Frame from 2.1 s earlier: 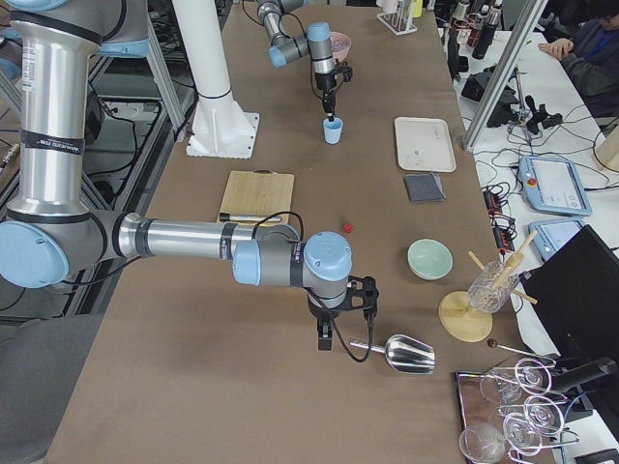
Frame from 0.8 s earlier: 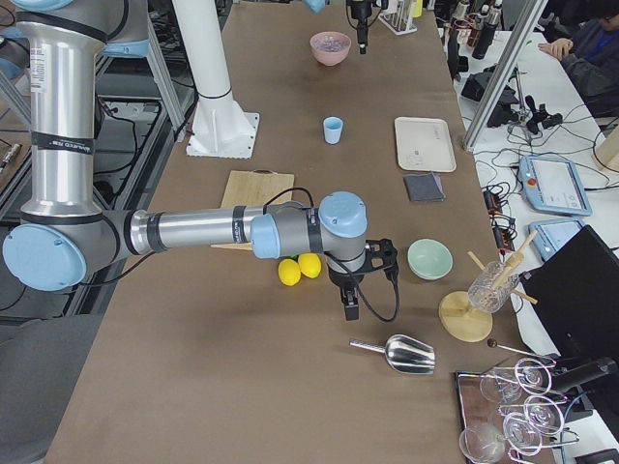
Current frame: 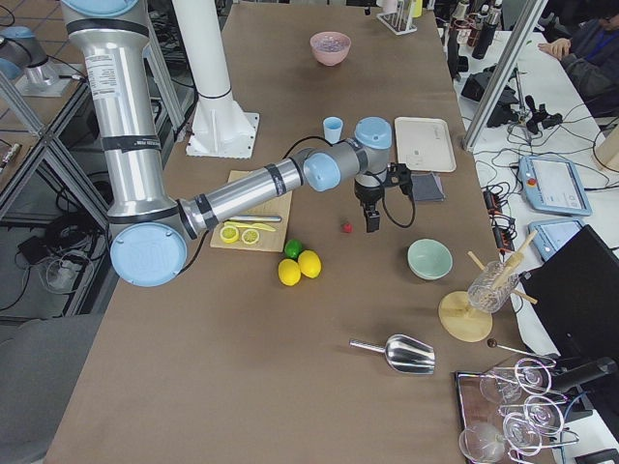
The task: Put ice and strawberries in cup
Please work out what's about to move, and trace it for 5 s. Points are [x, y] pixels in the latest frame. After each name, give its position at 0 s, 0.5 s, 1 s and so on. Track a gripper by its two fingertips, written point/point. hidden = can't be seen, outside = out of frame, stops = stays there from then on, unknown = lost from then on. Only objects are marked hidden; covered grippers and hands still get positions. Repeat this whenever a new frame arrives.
red strawberry: [347, 228] [347, 228] [347, 228] [347, 228] [347, 228] [347, 228] [348, 226] [355, 210] [366, 177] [350, 126] [334, 114]
robot's left gripper: [370, 12]/[364, 21] [371, 6]/[366, 15] [371, 5]/[366, 14] [371, 4]/[366, 13] [371, 4]/[366, 13] [371, 4]/[366, 13] [372, 4]/[367, 13] [372, 3]/[367, 13] [372, 0]/[367, 10] outside/[369, 1] outside
robot's right gripper: [364, 208]/[370, 232] [355, 200]/[361, 222] [353, 210]/[360, 231] [347, 211]/[354, 231] [345, 214]/[352, 233] [346, 220]/[351, 236] [347, 221]/[351, 232] [353, 216]/[356, 222] [368, 173]/[370, 180] [352, 121]/[354, 127] [333, 108]/[335, 114]

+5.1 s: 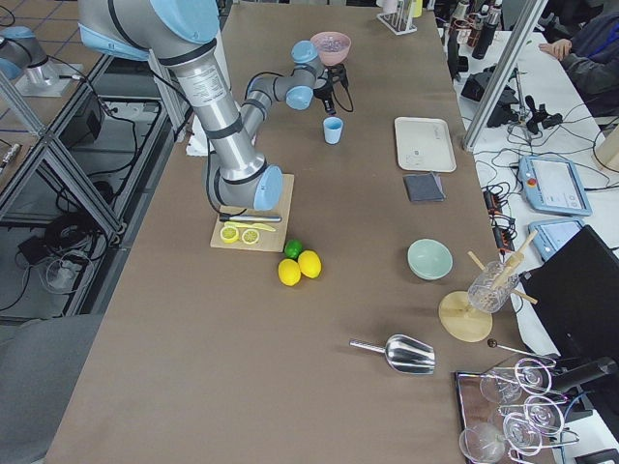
robot's left gripper: outside outside outside outside outside outside outside outside outside outside/[353, 0] outside/[352, 1]
robot's right gripper: [332, 108]/[334, 114] [333, 113]/[334, 118] [333, 117]/[334, 124] [335, 108]/[338, 125] [358, 109]/[362, 127] [385, 143]/[390, 162] [387, 204]/[396, 225] [368, 233]/[371, 260] [346, 262]/[346, 292] [342, 283]/[342, 315] [347, 291]/[348, 325]

